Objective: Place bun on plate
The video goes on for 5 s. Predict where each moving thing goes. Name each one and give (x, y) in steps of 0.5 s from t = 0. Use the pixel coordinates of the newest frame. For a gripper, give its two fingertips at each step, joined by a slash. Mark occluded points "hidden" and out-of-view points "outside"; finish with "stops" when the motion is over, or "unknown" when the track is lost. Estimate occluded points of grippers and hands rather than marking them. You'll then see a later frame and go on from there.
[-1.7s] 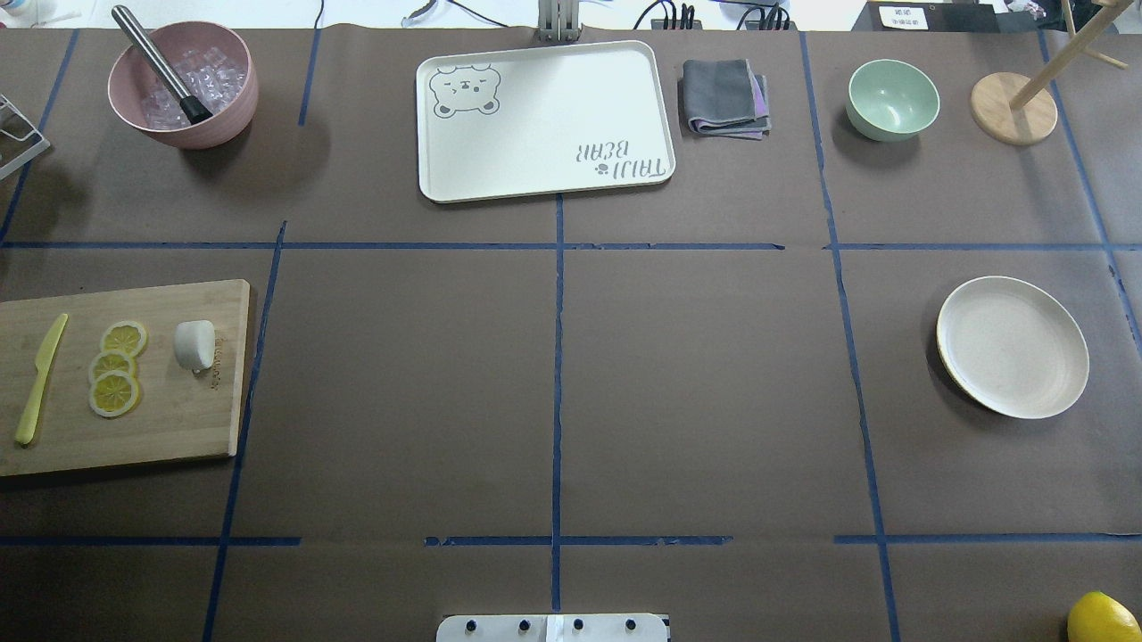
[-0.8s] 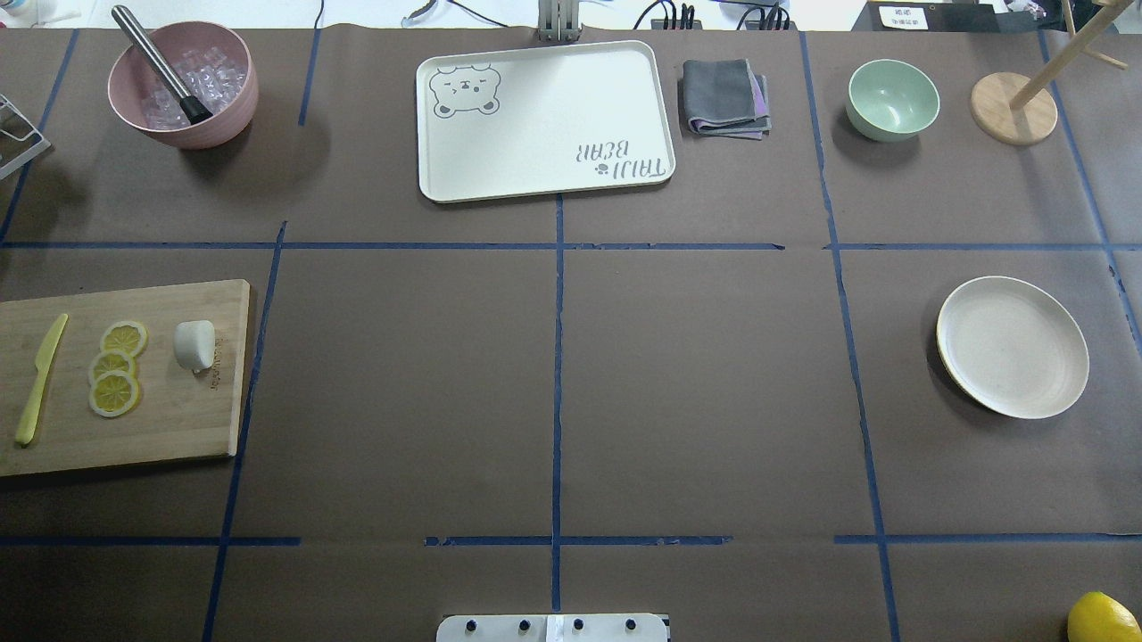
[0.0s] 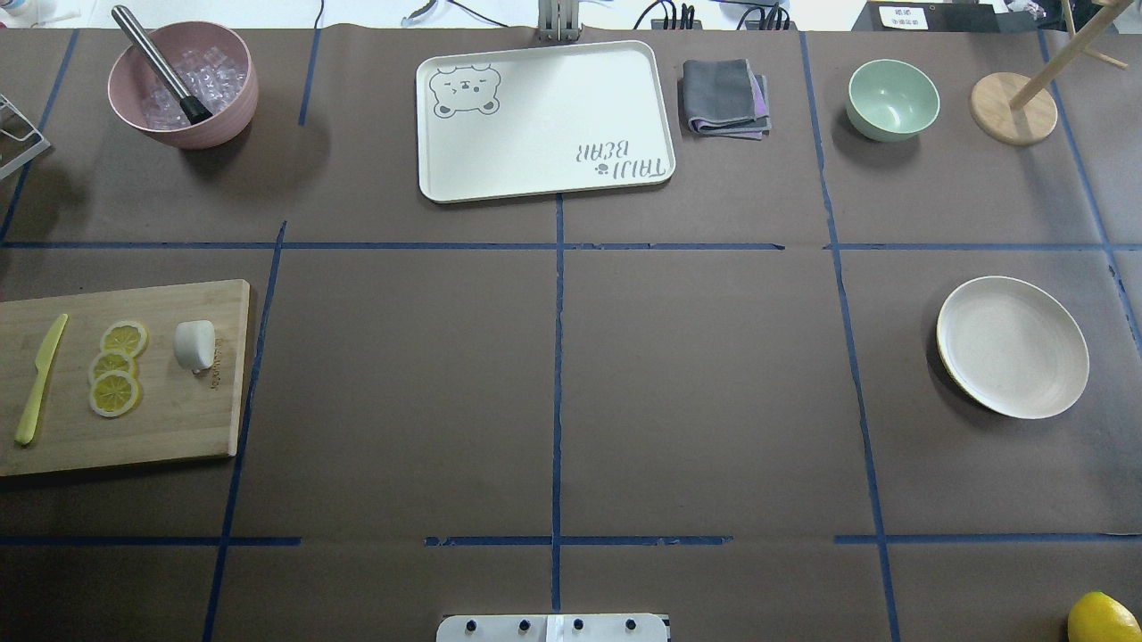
round white plate: (1012, 346) (1012, 346) (1012, 346) (1012, 346) (1011, 345) (997, 333) (984, 321) (935, 305) (801, 283) (656, 291) (564, 332)
robot's right gripper: outside (1089, 311)/outside (1060, 334)/(1121, 338) (1055, 340)/(1115, 344) (1057, 343)/(1110, 347) (1068, 346)/(1083, 347) (1065, 335)/(1069, 335) (1036, 296)/(1039, 297) (916, 266)/(919, 267) (719, 310)/(722, 311) (628, 352)/(631, 353)

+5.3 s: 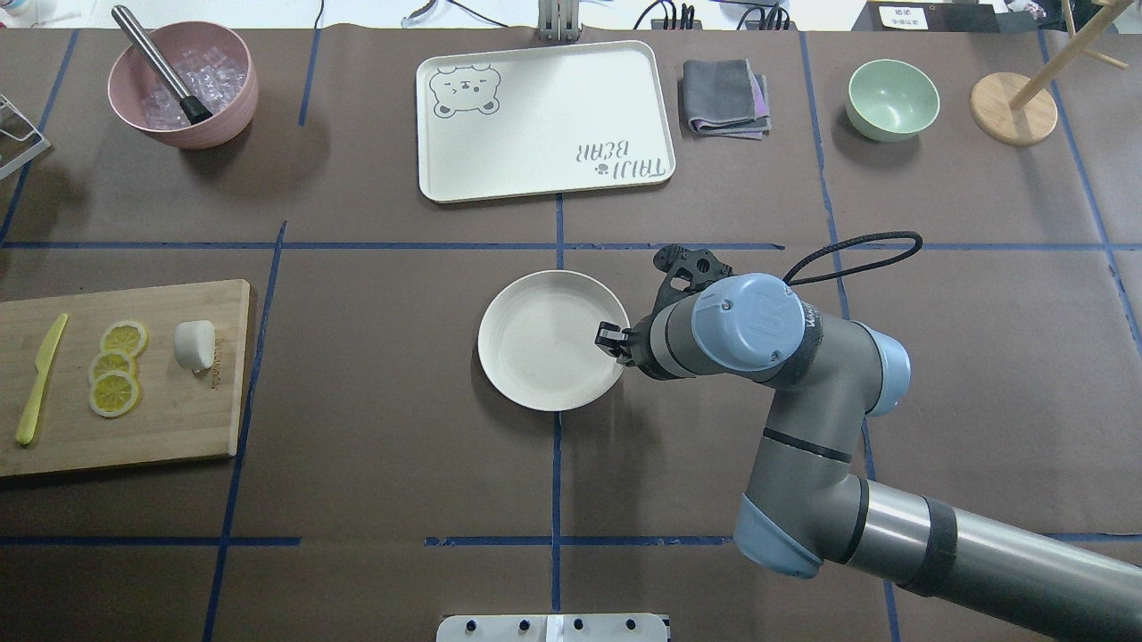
white bun: (194, 344) (194, 344) (194, 344) (194, 344) (194, 344) (194, 344) (194, 344) (194, 344) (196, 343) (226, 327) (327, 319)
robot's left gripper: outside outside outside outside/(46, 304) (102, 340)/(176, 329) (152, 345)/(220, 336) (161, 350)/(226, 342) (178, 351)/(218, 346) (187, 349)/(211, 346) (210, 335)/(234, 332) (348, 340)/(374, 336)
robot's right gripper: (624, 356)/(628, 357) (612, 342)/(648, 355) (662, 285)/(729, 305) (790, 249)/(865, 248) (951, 239)/(1028, 226) (1009, 244)/(1086, 229) (1016, 241)/(1094, 227) (1017, 241)/(1095, 227) (1017, 241)/(1095, 226) (1017, 240)/(1095, 226) (1051, 251)/(1127, 239)

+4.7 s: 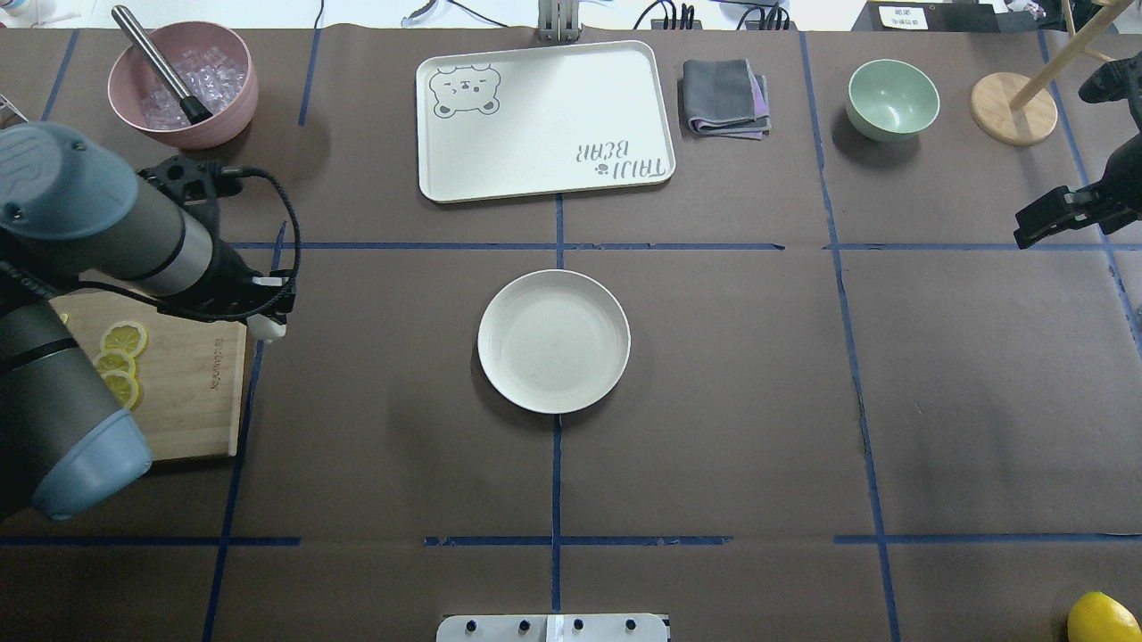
white bun: (264, 317) (389, 321) (515, 325) (549, 332) (555, 339) stops
robot's left gripper: (262, 322)/(287, 319) (425, 349)/(450, 345) (517, 333)/(540, 329) (548, 340)/(570, 337) (548, 343)/(573, 340) (534, 340)/(584, 335) (474, 299)/(545, 296) (311, 256)/(388, 264) (157, 210)/(232, 226) outside/(1, 205) outside
robot's right gripper: (1023, 242)/(1101, 228) (1097, 261)/outside outside outside outside outside outside outside outside outside outside

